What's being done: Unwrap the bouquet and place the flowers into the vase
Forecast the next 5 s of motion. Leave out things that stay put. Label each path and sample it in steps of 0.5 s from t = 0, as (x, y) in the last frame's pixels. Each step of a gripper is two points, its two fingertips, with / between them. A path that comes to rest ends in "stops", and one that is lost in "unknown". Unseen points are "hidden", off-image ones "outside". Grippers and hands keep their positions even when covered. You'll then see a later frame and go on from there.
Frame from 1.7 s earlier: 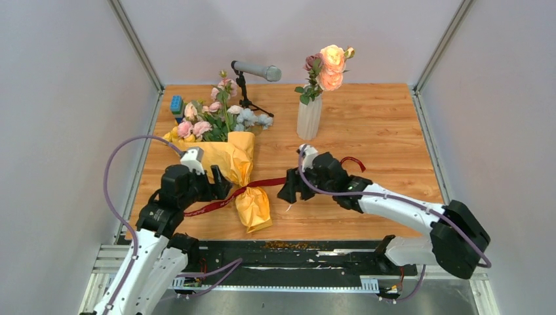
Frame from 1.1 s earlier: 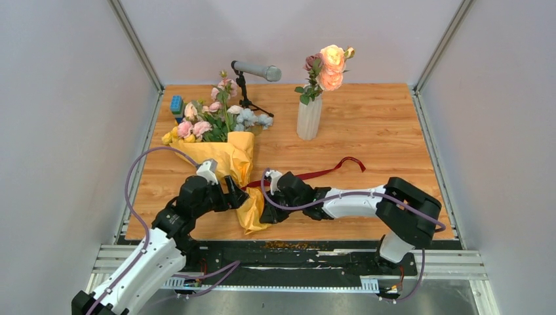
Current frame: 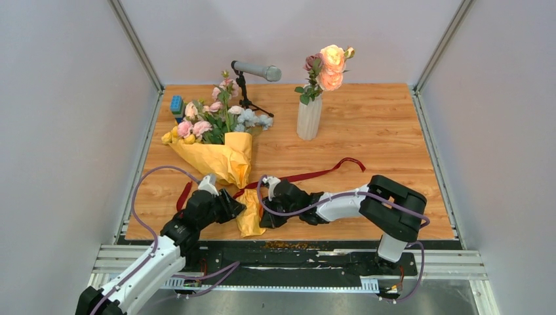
dark red ribbon: (268, 183) (268, 183) (268, 183) (268, 183) (268, 183) (268, 183) (265, 182) (258, 183) (248, 186) stops
robot's right gripper: (260, 226)/(261, 225) (251, 203)/(256, 197) (246, 192)/(253, 186) (252, 189)/(264, 182) (254, 189)/(269, 191) (251, 178)/(263, 186) (258, 177)/(258, 178) (242, 178)/(243, 178) (233, 185)/(233, 185) (237, 181)/(237, 181) (241, 172)/(241, 171)

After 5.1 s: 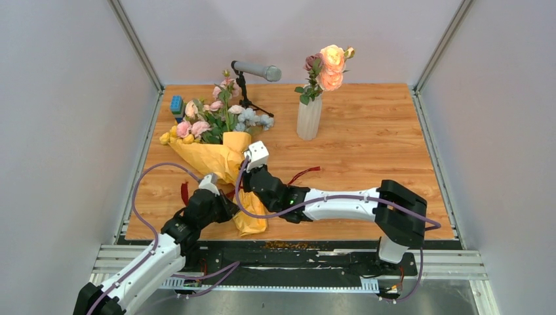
robot's left gripper: (239, 208)/(239, 208) (238, 208)/(238, 208) (230, 206)/(242, 203) (225, 198)/(237, 196) (227, 194)/(234, 193) (229, 197)/(234, 196) (225, 189)/(235, 187) (228, 186)/(238, 183) (230, 186)/(240, 185) stops
robot's right gripper: (240, 167)/(241, 167) (242, 158)/(244, 158) (266, 159)/(281, 155) (242, 184)/(250, 176) (235, 189)/(243, 181) (239, 187)/(241, 185) (245, 187)/(245, 187) (256, 190)/(257, 189) (268, 195)/(268, 194) (258, 189)/(265, 183) (250, 189)/(257, 183)

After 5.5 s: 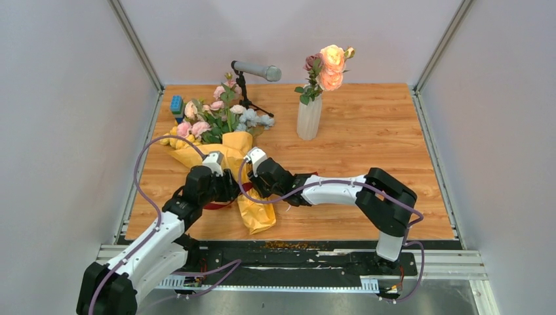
robot's left gripper: (232, 187)/(242, 187) (243, 181)/(253, 182) (243, 180)/(251, 182) (249, 179)/(250, 179) (249, 181)/(249, 181) (248, 178)/(248, 178) (242, 179)/(242, 179) (227, 192)/(227, 192) (227, 182)/(240, 182) (238, 185)/(253, 188) (241, 186)/(252, 189)
robot's right gripper: (255, 186)/(258, 184) (264, 189)/(264, 189) (263, 189)/(264, 189) (260, 186)/(262, 185) (253, 182)/(257, 179) (255, 178)/(255, 177) (267, 178)/(268, 178) (275, 189)/(276, 189) (277, 183)/(285, 179) (274, 183)/(283, 178) (264, 180)/(271, 175)

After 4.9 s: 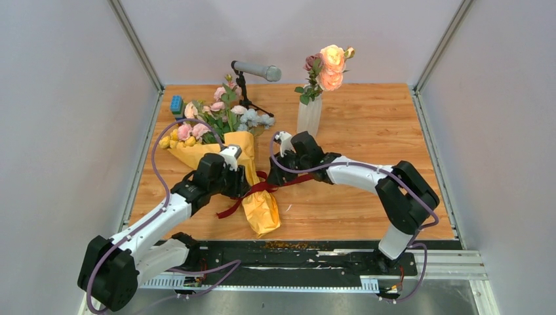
dark red ribbon: (261, 187) (262, 187) (263, 187) (263, 185) (269, 185) (274, 185) (274, 185) (274, 185) (271, 186) (267, 187) (265, 188)
robot's left gripper: (241, 186)/(251, 188) (241, 186)/(251, 189) (244, 188)/(247, 189) (242, 187)/(242, 187) (225, 193)/(225, 193) (219, 195)/(235, 192) (247, 181)/(264, 187) (250, 182)/(260, 186) (250, 183)/(250, 183) (221, 194)/(221, 194) (214, 202)/(220, 198)
robot's right gripper: (267, 182)/(275, 176) (260, 183)/(265, 178) (262, 183)/(263, 183) (277, 181)/(278, 181) (303, 189)/(304, 189) (308, 192)/(317, 190) (299, 187)/(315, 182) (296, 190)/(311, 184) (295, 191)/(310, 185) (292, 190)/(307, 184) (298, 186)/(314, 182)

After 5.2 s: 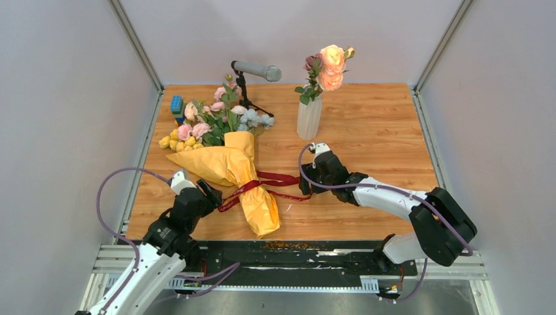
dark red ribbon: (264, 188) (264, 188) (266, 186) (271, 186) (273, 185) (274, 185) (274, 188) (267, 189) (261, 191) (256, 194) (252, 197)
robot's left gripper: (207, 199)/(221, 191) (213, 174)/(233, 172) (260, 169)/(277, 179) (279, 171)/(293, 185) (274, 175)/(284, 183) (273, 184)/(275, 185) (271, 175)/(271, 175) (235, 170)/(235, 170) (177, 172)/(177, 172) (145, 186)/(171, 170) (181, 155)/(210, 154)
robot's right gripper: (300, 186)/(315, 182) (294, 178)/(302, 175) (308, 173)/(309, 173) (338, 178)/(338, 178) (340, 182)/(341, 182) (341, 184)/(341, 185) (341, 185)/(341, 185) (342, 187)/(342, 187) (339, 184)/(340, 184) (328, 180)/(342, 180) (305, 187)/(322, 187)

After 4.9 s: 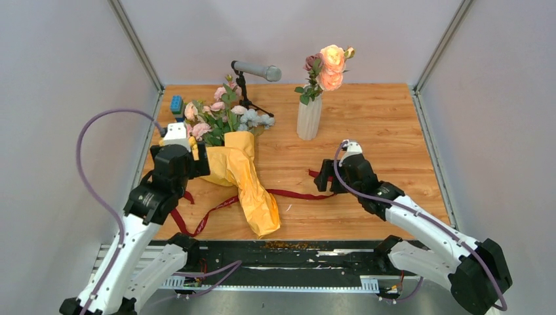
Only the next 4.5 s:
robot's left gripper: (174, 160)/(203, 157) (189, 152)/(216, 155) (192, 152)/(219, 156) (193, 152)/(220, 156) (193, 152)/(220, 156) (194, 152)/(221, 156) (195, 152)/(222, 157) (195, 152)/(222, 157) (205, 155)/(230, 158) (235, 174)/(252, 172)
robot's right gripper: (314, 181)/(333, 180) (285, 212)/(297, 216) (269, 211)/(278, 216) (270, 209)/(274, 210) (273, 211)/(274, 211) (275, 202)/(276, 202) (276, 192)/(276, 192) (270, 193)/(271, 193) (255, 200)/(255, 200) (248, 207)/(249, 206)

